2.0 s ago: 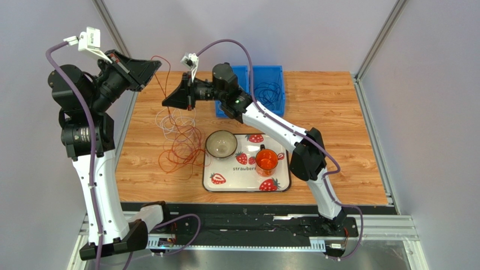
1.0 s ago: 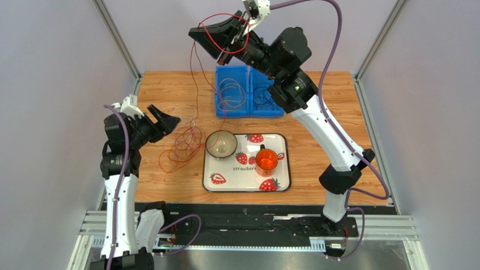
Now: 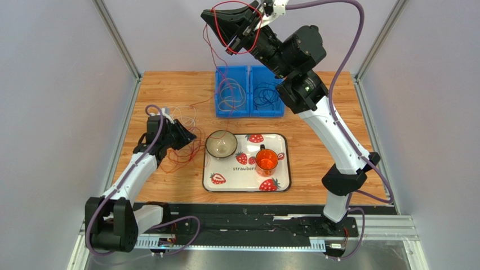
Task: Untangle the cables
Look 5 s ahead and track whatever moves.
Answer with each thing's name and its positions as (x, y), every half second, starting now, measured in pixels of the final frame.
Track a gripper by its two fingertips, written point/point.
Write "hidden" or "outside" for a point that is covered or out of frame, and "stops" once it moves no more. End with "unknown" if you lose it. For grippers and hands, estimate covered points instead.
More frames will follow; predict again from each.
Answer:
red cable: (225, 64) (235, 59) (227, 58) (227, 58) (229, 60) (232, 64) (236, 69) (235, 75) (233, 83) (233, 88) (235, 91)
robot's left gripper: (192, 139)/(196, 136) (179, 134)/(191, 127) (162, 146)/(179, 141) (157, 144)/(175, 141) stops
robot's right gripper: (204, 12)/(204, 12) (216, 6)/(216, 6) (210, 12)/(210, 12) (214, 17)/(214, 17) (219, 20)/(219, 20) (227, 30)/(227, 30) (229, 32)/(229, 32) (226, 46)/(226, 46) (229, 60)/(229, 60) (232, 79)/(232, 79) (230, 90)/(241, 92)

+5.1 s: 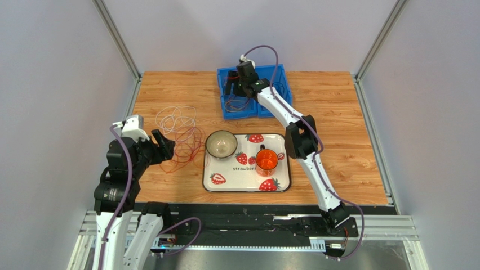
robot's left gripper: (158, 145)/(174, 141) (158, 145)/(174, 142) (163, 144)/(177, 141) (193, 118)/(204, 114) (221, 92)/(230, 88) (230, 88)/(230, 88) (234, 71)/(234, 71) (235, 78)/(235, 78) (235, 76)/(237, 75) (228, 80)/(239, 77) (209, 91)/(222, 88)
robot's right gripper: (228, 91)/(242, 93) (229, 92)/(245, 98) (231, 107)/(247, 112) (234, 119)/(252, 122) (235, 119)/(253, 121) (234, 119)/(252, 121) (239, 131)/(256, 132) (240, 123)/(259, 123) (243, 117)/(262, 117) (264, 103)/(275, 105) (269, 101)/(273, 101)

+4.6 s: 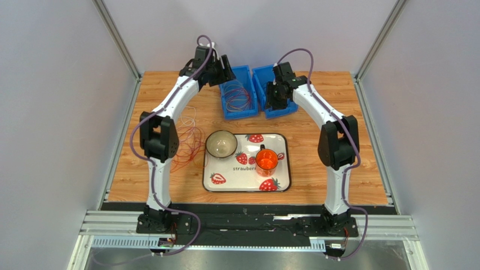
pink cable: (185, 135) (185, 135) (185, 135) (185, 135) (185, 135) (185, 135) (185, 135) (185, 135) (185, 136) (185, 132) (179, 110)
blue plastic bin: (275, 91) (275, 91) (275, 91) (268, 92) stops
robot's left gripper: (224, 81)/(236, 77) (204, 101)/(218, 98) (181, 131)/(197, 129) (172, 146)/(188, 146) (171, 146)/(187, 146) (172, 145)/(188, 142) (176, 134)/(190, 128) (181, 133)/(191, 129) (187, 134)/(189, 133) (183, 115)/(183, 115) (160, 65)/(160, 65)
robot's right gripper: (265, 108)/(273, 109) (271, 100)/(275, 101) (270, 105)/(273, 105) (257, 99)/(259, 99) (254, 99)/(256, 99) (257, 103)/(259, 103) (266, 98)/(279, 98) (266, 105)/(279, 105) (265, 104)/(277, 105) (263, 105)/(274, 106) (256, 105)/(266, 106)

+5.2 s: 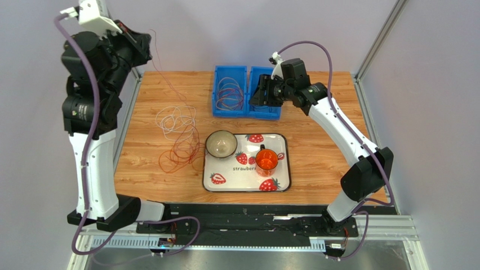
pink cable: (176, 99) (178, 101) (179, 102) (180, 103) (180, 103) (181, 102) (181, 100) (194, 76) (206, 33) (226, 47) (250, 53)
robot's left gripper: (149, 35)/(149, 35) (151, 36)/(151, 36) (171, 76)/(171, 76) (165, 55)/(165, 55) (164, 49)/(164, 49) (164, 47)/(164, 47) (160, 48)/(160, 48) (150, 110)/(171, 104) (162, 148)/(181, 143) stops
robot's right gripper: (250, 103)/(259, 103) (239, 97)/(250, 97) (208, 127)/(218, 116) (191, 123)/(203, 106) (185, 111)/(197, 93) (183, 109)/(192, 94) (187, 100)/(187, 100) (185, 66)/(185, 66) (201, 26)/(201, 26) (225, 25)/(225, 25) (249, 26)/(249, 26)

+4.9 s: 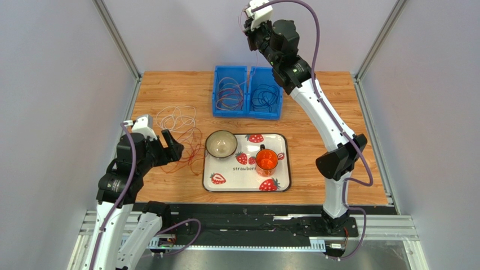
pink cable: (248, 52) (261, 58) (266, 70) (265, 86) (263, 96) stops
robot's left gripper: (165, 150)/(183, 146) (165, 150)/(183, 146) (166, 150)/(183, 146) (166, 150)/(183, 146) (166, 150)/(183, 146) (165, 150)/(181, 146) (179, 155)/(193, 150) (188, 150)/(199, 147) (192, 151)/(200, 149) (197, 150)/(197, 150) (193, 138)/(193, 138)
robot's right gripper: (247, 25)/(247, 25) (262, 34)/(262, 34) (264, 49)/(264, 49) (261, 71)/(261, 71) (253, 80)/(269, 79) (253, 81)/(270, 80) (257, 100)/(274, 99) (260, 104)/(276, 103) stops

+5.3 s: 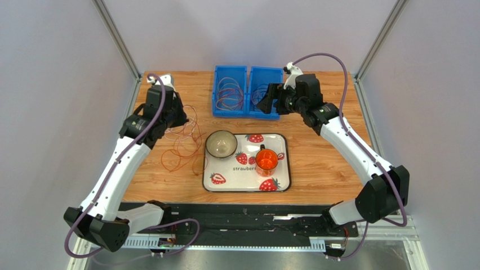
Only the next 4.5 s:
orange cable: (181, 141) (174, 147) (168, 154) (167, 155) (167, 155) (167, 155) (168, 155) (169, 156) (169, 153) (167, 150)
robot's left gripper: (185, 115)/(185, 115) (151, 112)/(152, 112) (170, 140)/(181, 136) (176, 149)/(183, 145) (179, 142)/(186, 139) (180, 142)/(185, 140) (182, 148)/(187, 146) (185, 148)/(186, 147) (184, 141)/(184, 141) (180, 112)/(180, 112)
robot's right gripper: (257, 106)/(273, 105) (252, 108)/(268, 107) (251, 109)/(267, 108) (248, 111)/(263, 109) (248, 113)/(263, 111) (248, 114)/(262, 112) (248, 114)/(262, 113) (248, 114)/(262, 113) (248, 114)/(262, 112) (241, 114)/(256, 112)

